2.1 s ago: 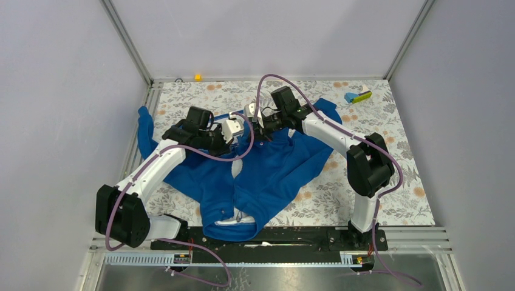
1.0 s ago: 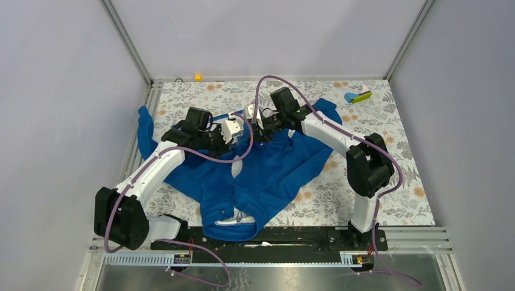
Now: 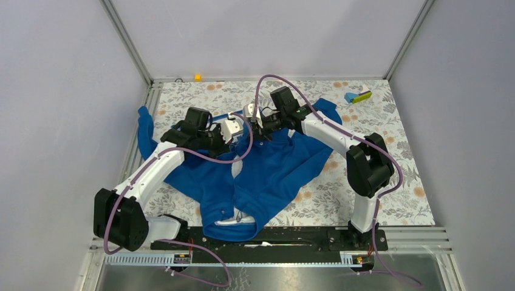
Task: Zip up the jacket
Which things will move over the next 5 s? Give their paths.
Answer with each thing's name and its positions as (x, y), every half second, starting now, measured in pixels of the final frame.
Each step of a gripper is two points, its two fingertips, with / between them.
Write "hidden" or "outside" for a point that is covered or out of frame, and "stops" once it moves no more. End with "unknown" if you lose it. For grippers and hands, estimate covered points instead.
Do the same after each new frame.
robot's left gripper: (231, 150)/(231, 150) (231, 150)/(231, 150) (232, 151)/(232, 152) (232, 153)/(232, 153) (231, 153)/(231, 154) (227, 148)/(230, 154) (200, 121)/(220, 132) (216, 123)/(226, 125) (213, 133)/(218, 129) (231, 130)/(233, 129) (230, 125)/(234, 125)
robot's right gripper: (246, 140)/(246, 140) (243, 140)/(243, 140) (243, 141)/(243, 141) (239, 139)/(239, 139) (235, 141)/(235, 141) (234, 138)/(234, 138) (233, 138)/(233, 138) (231, 129)/(231, 129) (234, 119)/(234, 119) stops

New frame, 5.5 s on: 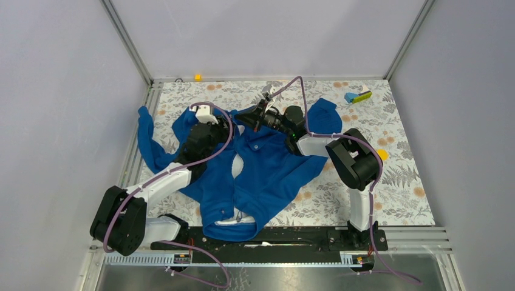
robot's left gripper: (227, 123)/(234, 123) (227, 120)/(233, 119) (230, 122)/(231, 122) (238, 123)/(238, 123) (230, 135)/(236, 134) (222, 120)/(231, 119) (228, 117)/(236, 118) (233, 116)/(234, 116) (235, 119)/(235, 119) (228, 126)/(238, 125) (216, 103)/(230, 102)
robot's right gripper: (235, 115)/(235, 115) (235, 115)/(235, 115) (237, 114)/(237, 114) (240, 106)/(240, 106) (241, 102)/(241, 102) (236, 113)/(236, 113) (237, 112)/(237, 112) (238, 110)/(238, 110) (240, 106)/(240, 106) (236, 103)/(236, 103) (233, 114)/(233, 114)

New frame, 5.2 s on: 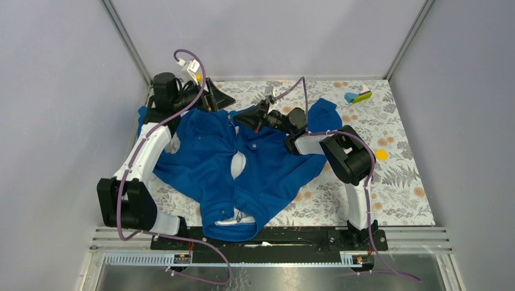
robot's left gripper: (223, 99)/(234, 99) (230, 114)/(237, 116) (233, 113)/(238, 114) (237, 112)/(238, 112) (231, 112)/(231, 112) (231, 113)/(231, 113) (231, 113)/(231, 113) (230, 113)/(231, 113) (228, 112)/(229, 112) (222, 108)/(222, 108) (216, 89)/(216, 89)
robot's right gripper: (234, 116)/(234, 116) (234, 118)/(234, 118) (235, 117)/(235, 117) (235, 117)/(235, 117) (241, 115)/(249, 106) (229, 130)/(234, 127) (228, 128)/(232, 126) (226, 125)/(229, 124) (225, 126)/(226, 125) (226, 130)/(226, 130) (227, 139)/(227, 139)

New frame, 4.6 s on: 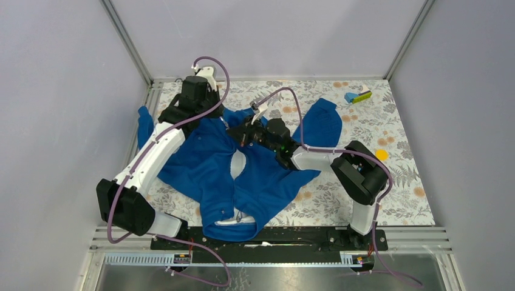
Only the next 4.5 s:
blue jacket: (240, 162) (240, 162) (239, 164) (238, 165) (238, 165) (238, 165) (238, 155) (238, 149) stops
robot's left gripper: (222, 107)/(222, 107) (216, 87)/(216, 87) (221, 81)/(222, 81) (212, 67)/(212, 67) (200, 102)/(220, 98) (228, 144)/(242, 140) (227, 114)/(227, 114) (225, 102)/(225, 102) (225, 102)/(227, 102) (208, 94)/(229, 88)
robot's right gripper: (226, 131)/(226, 131) (226, 141)/(226, 141) (233, 176)/(233, 176) (232, 207)/(232, 207) (238, 198)/(238, 198) (239, 196)/(239, 196) (234, 190)/(234, 190) (233, 203)/(233, 203) (242, 202)/(245, 205) (252, 179)/(271, 171)

